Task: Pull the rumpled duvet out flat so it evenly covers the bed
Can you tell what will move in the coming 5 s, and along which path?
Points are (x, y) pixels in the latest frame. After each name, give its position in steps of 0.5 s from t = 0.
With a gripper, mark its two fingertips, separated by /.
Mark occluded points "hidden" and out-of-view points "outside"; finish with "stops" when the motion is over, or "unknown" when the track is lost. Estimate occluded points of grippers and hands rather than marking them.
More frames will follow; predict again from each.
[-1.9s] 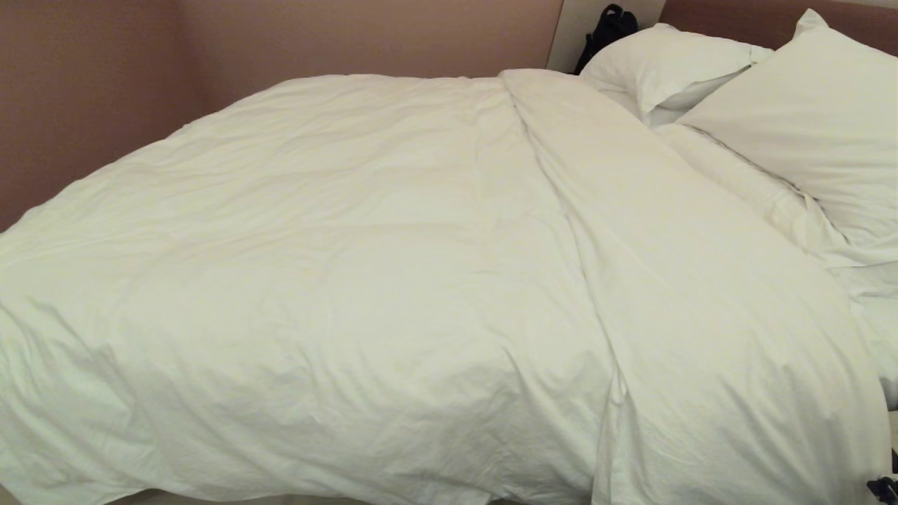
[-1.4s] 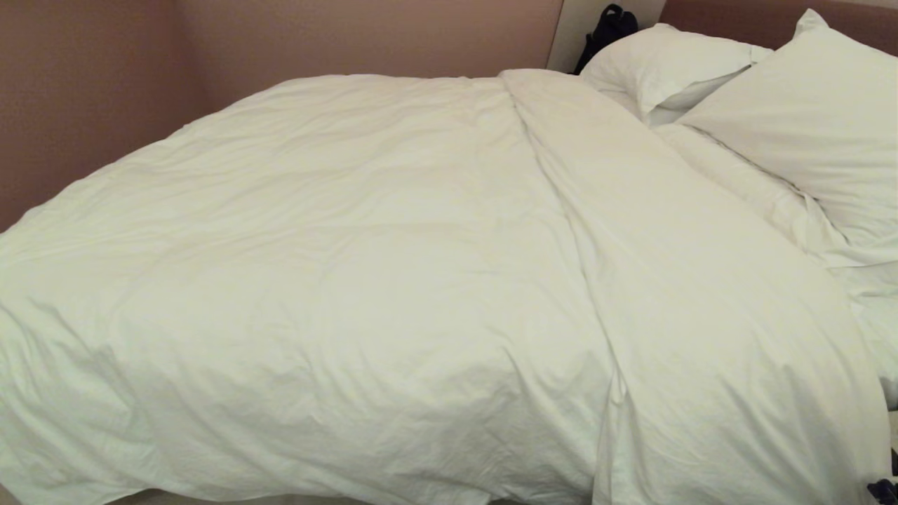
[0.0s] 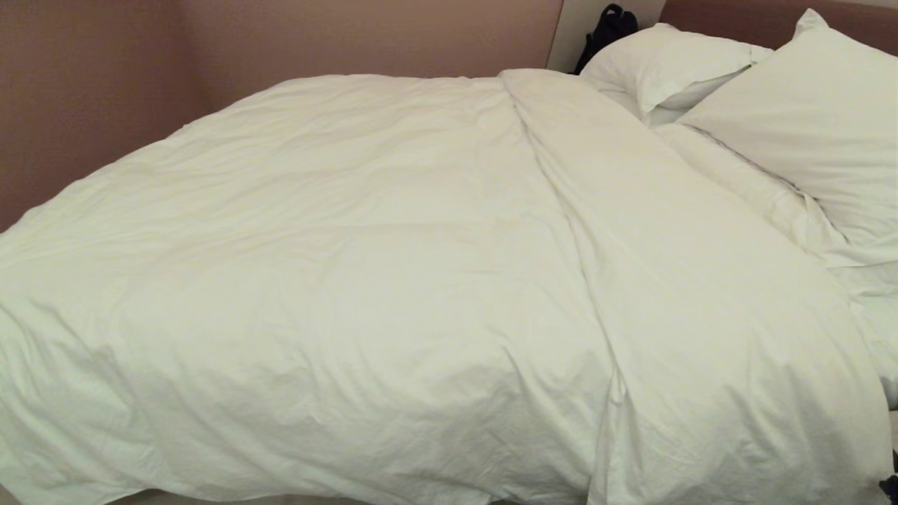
robot's right gripper: outside (883, 481)/(883, 481) (869, 421)/(869, 421) (877, 455)/(877, 455) (847, 495)/(847, 495) outside (883, 447)/(883, 447) (854, 342)/(854, 342) (829, 298)/(830, 298) (820, 248)/(821, 248) (821, 213)/(821, 213)

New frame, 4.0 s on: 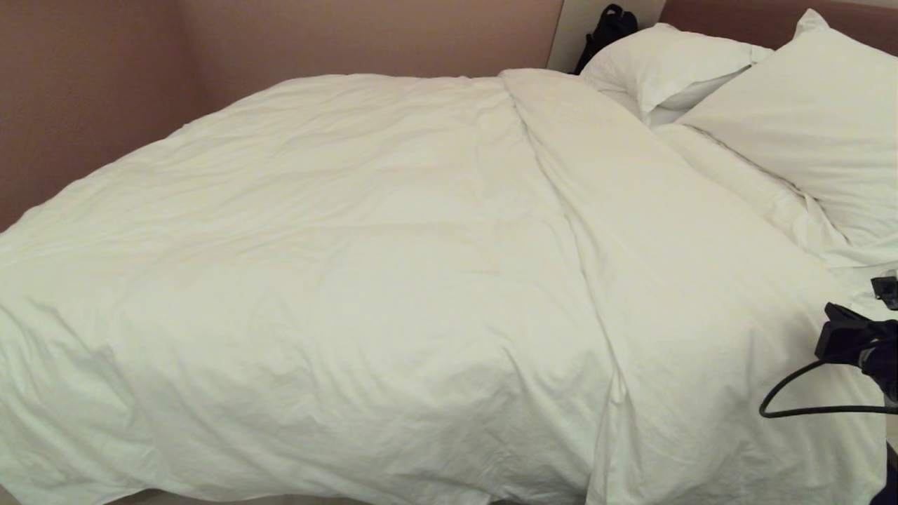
robot's right gripper: (829, 298)/(830, 298) (820, 248)/(821, 248) (821, 213)/(821, 213) (770, 201)/(770, 201) (782, 149)/(782, 149) (776, 129)/(776, 129) (842, 116)/(842, 117) outside outside outside outside

